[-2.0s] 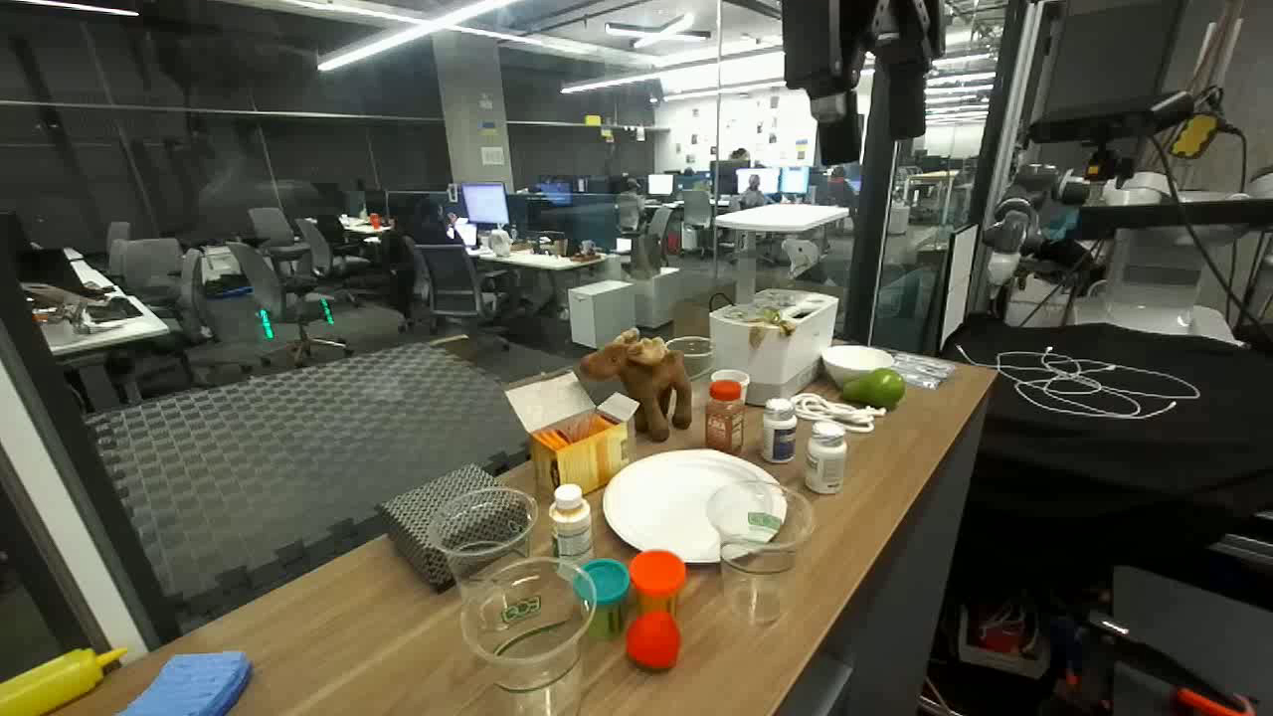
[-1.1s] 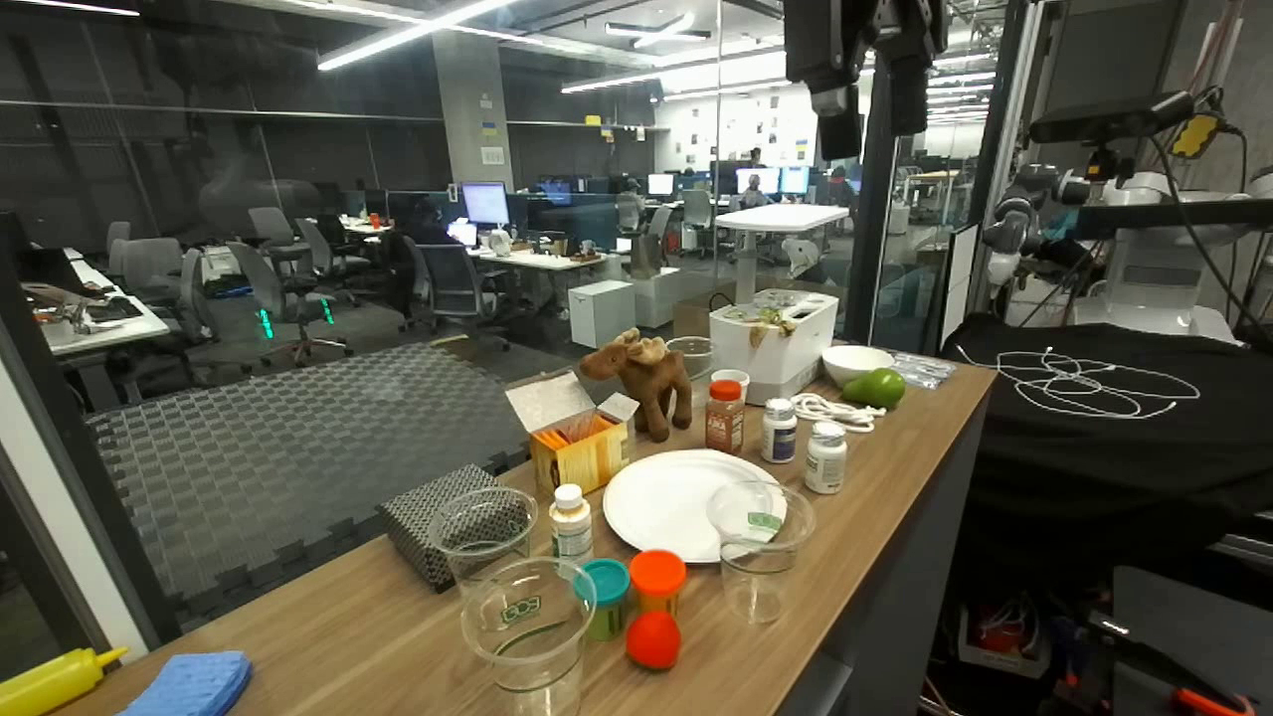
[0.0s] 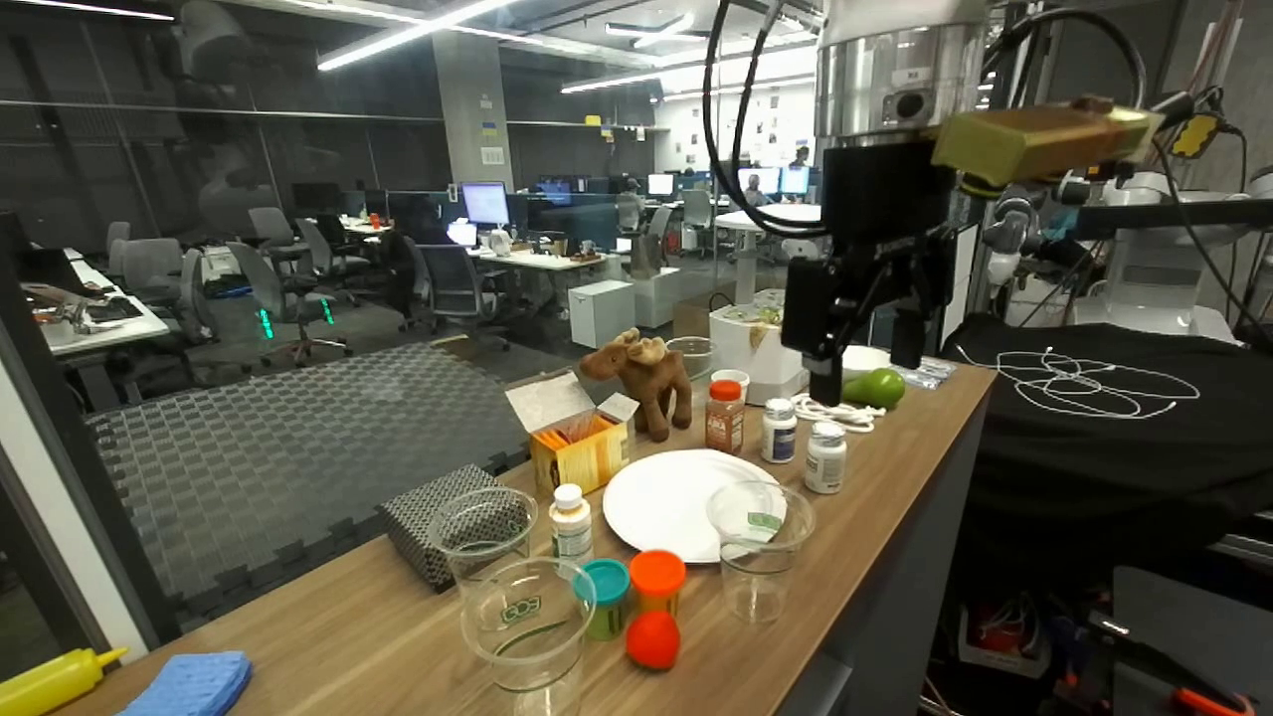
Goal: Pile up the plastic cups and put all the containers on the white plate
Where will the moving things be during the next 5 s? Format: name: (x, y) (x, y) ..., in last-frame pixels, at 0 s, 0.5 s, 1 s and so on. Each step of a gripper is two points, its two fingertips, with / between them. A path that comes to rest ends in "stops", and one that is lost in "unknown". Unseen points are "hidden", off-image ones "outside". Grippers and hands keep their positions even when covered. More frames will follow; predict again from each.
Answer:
clear plastic cup: (760, 549) (760, 549) (760, 549) (761, 546) (761, 542) (760, 532) (732, 434) (604, 382) (502, 438) (473, 464) (480, 484)
gripper: (903, 366)/(828, 400) (876, 418)/(805, 450) (865, 464)/(798, 498) (831, 488)/(777, 510) (804, 516)/(787, 523) (801, 507)/(797, 509) (775, 409)/(770, 410) (659, 334)/(654, 334) (552, 412)/(545, 413) (519, 433)/(513, 434) (531, 454)/(525, 456)

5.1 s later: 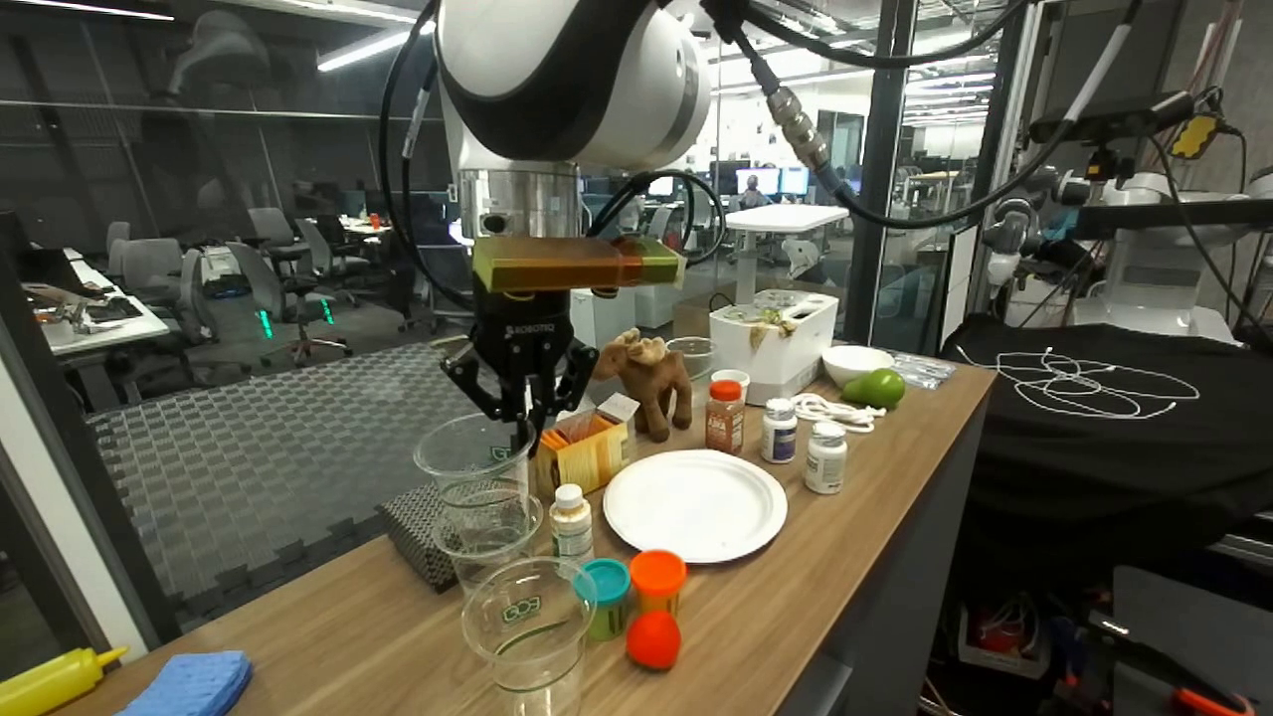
clear plastic cup: (481, 487) (504, 539) stops
clear plastic cup: (531, 642) (531, 642) (531, 642) (531, 642) (531, 642) (532, 643) (533, 644) (530, 649) (532, 665) (531, 655) (505, 560)
gripper: (531, 456)/(525, 457) (544, 451)/(513, 457) (555, 425)/(472, 439) (588, 411)/(487, 433) (644, 518)/(541, 567) (660, 537)/(574, 601) (648, 563)/(568, 629) (600, 590)/(563, 620) (574, 605)/(569, 609) (598, 604)/(591, 609) (549, 492)/(541, 493)

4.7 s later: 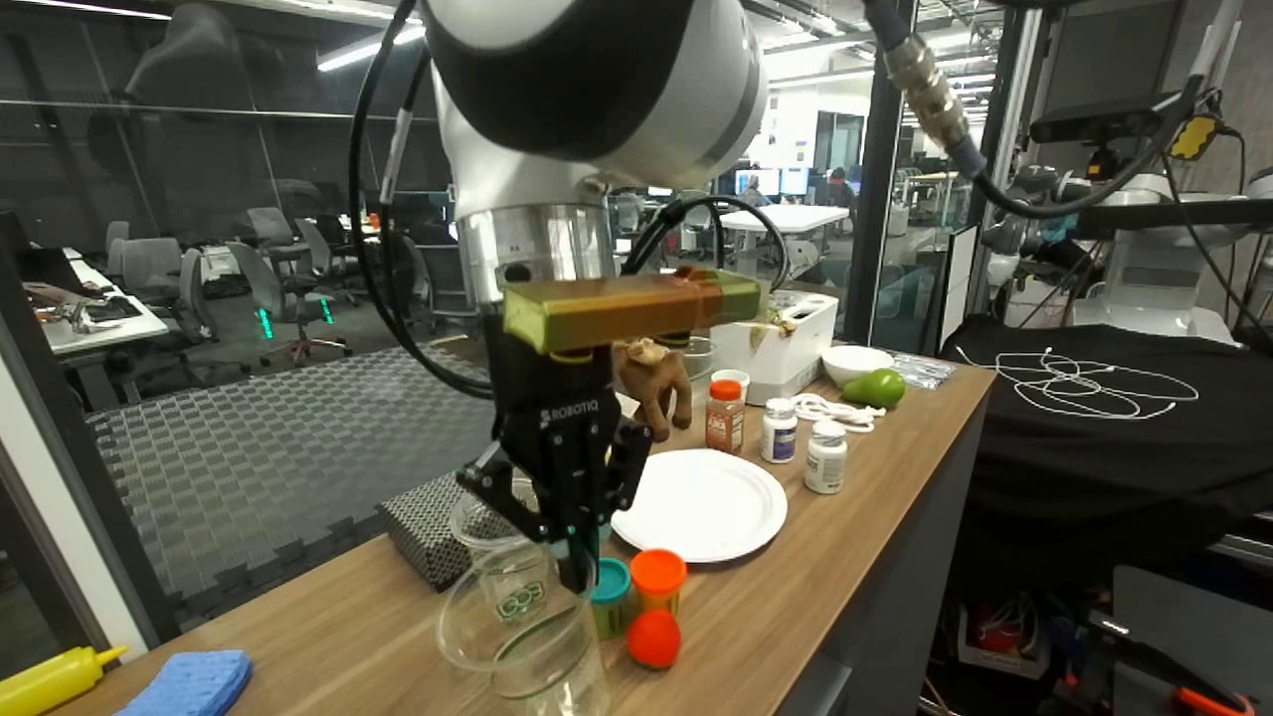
clear plastic cup: (527, 640) (493, 520) (475, 459) (467, 462) (467, 473) (480, 500) (495, 547) stops
gripper: (589, 582)/(580, 586) (541, 460)/(534, 460) (533, 423)/(526, 422) (516, 440)/(510, 440) (516, 437)/(510, 437) (536, 431)/(500, 430) (569, 397)/(478, 389) (592, 340)/(496, 325) (662, 342)/(572, 337) (709, 407)/(623, 420) (695, 458)/(611, 481)

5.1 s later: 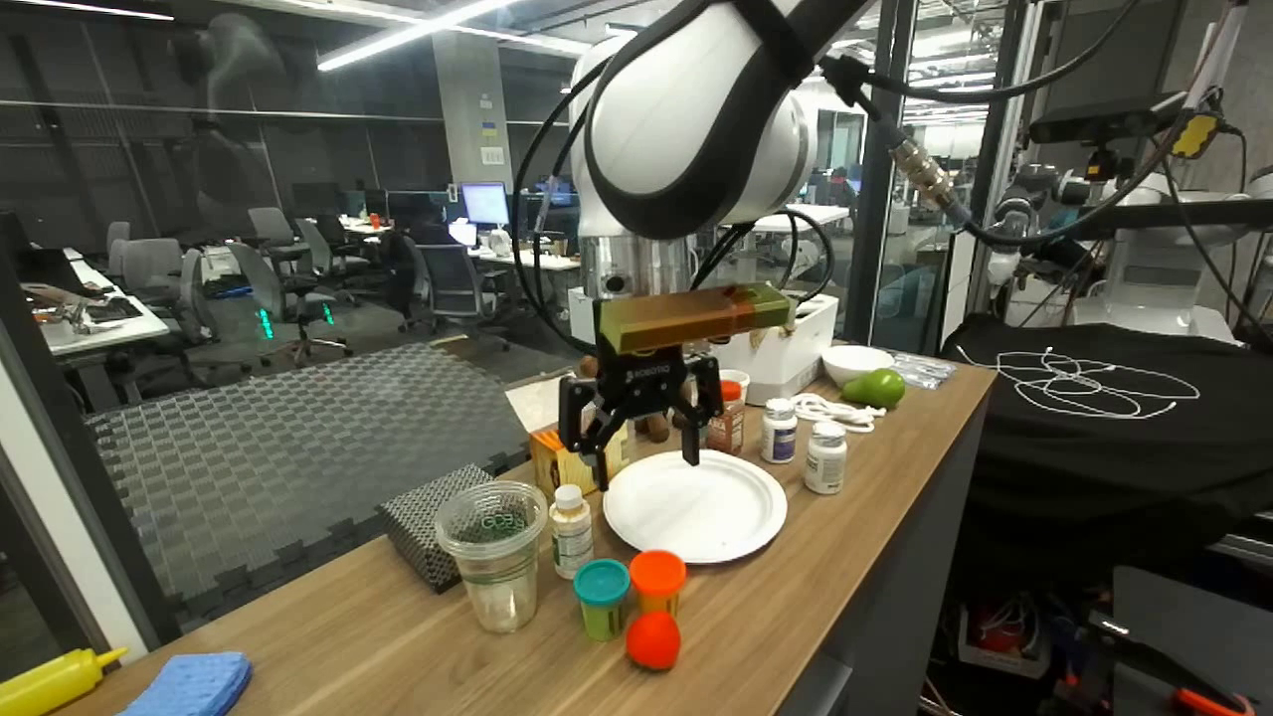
white pill bottle with green label: (571, 531) (571, 531) (571, 531) (571, 531) (571, 531) (571, 531) (569, 530) (565, 528) (568, 502) (602, 461) (654, 463)
gripper: (689, 463)/(606, 487) (650, 484)/(567, 513) (645, 484)/(563, 510) (653, 474)/(571, 490) (643, 469)/(560, 471) (633, 483)/(552, 480) (608, 499)/(537, 493) (578, 504)/(552, 501) (579, 482)/(555, 478) (617, 425)/(592, 423) (674, 449)/(650, 450)

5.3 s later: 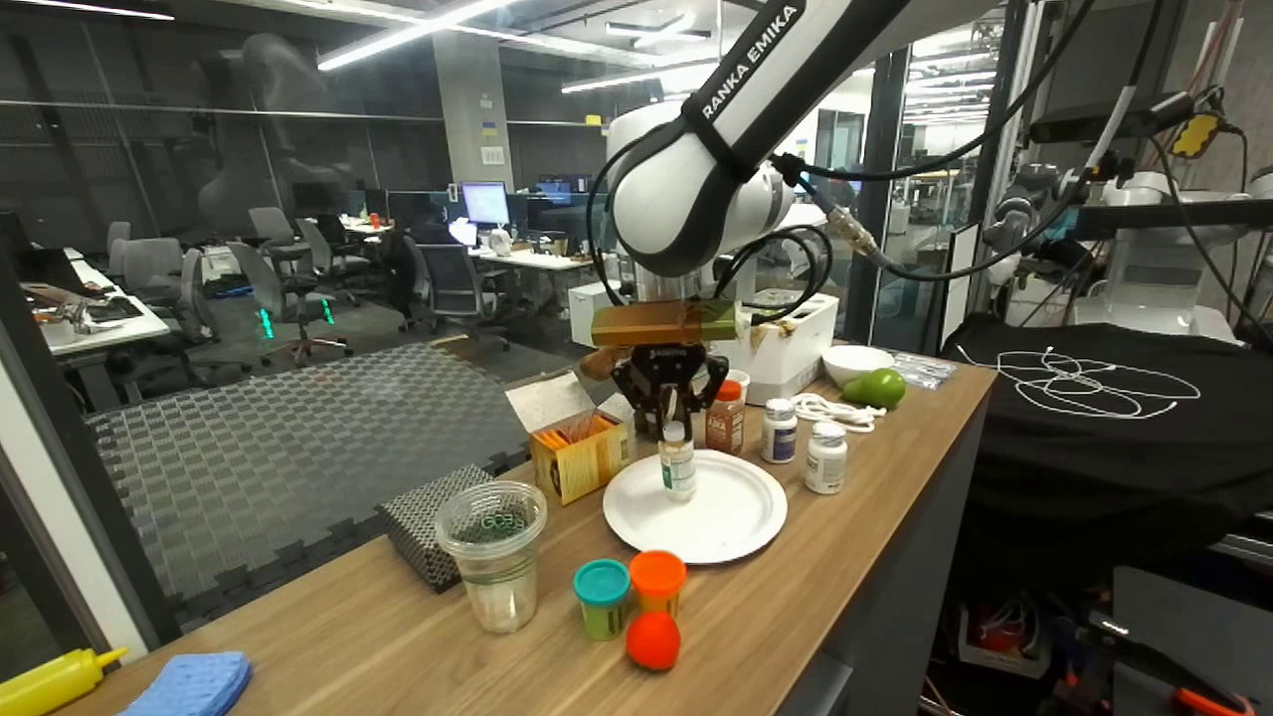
gripper: (689, 436)/(666, 436) (692, 426)/(671, 424) (683, 431)/(662, 427) (697, 427)/(648, 419) (696, 385)/(619, 384) (699, 450)/(607, 471) (753, 506)/(657, 524) (763, 519)/(665, 532) (755, 532)/(656, 536) (709, 574)/(626, 548) (698, 583)/(627, 546)

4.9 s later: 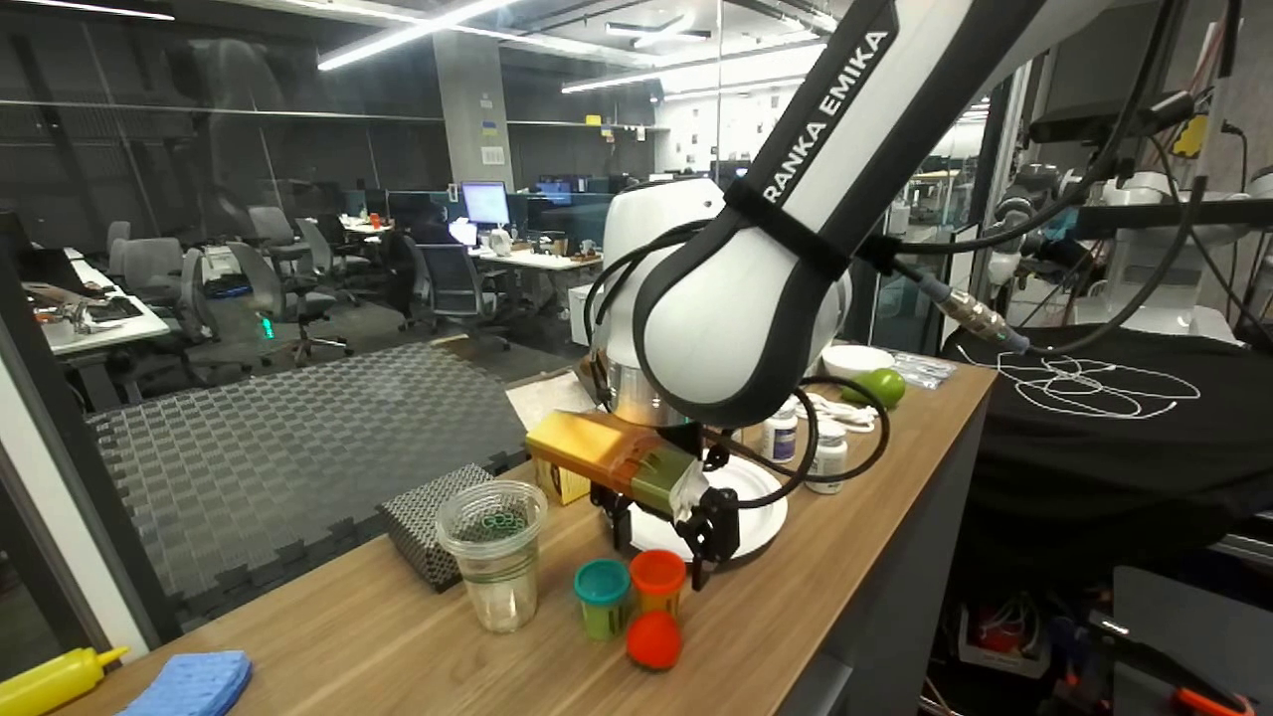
small tub with orange lid: (658, 585) (656, 579) (654, 574) (652, 565) (652, 517) (656, 502) (636, 494) (637, 486) (642, 479) stops
gripper: (700, 582)/(628, 547) (691, 586)/(617, 548) (673, 598)/(619, 571) (675, 578)/(633, 555) (675, 526)/(635, 504) (676, 511)/(638, 497) (653, 499)/(619, 487) (656, 492)/(622, 480) (660, 482)/(627, 470) (661, 484)/(611, 464) (645, 493)/(580, 469)

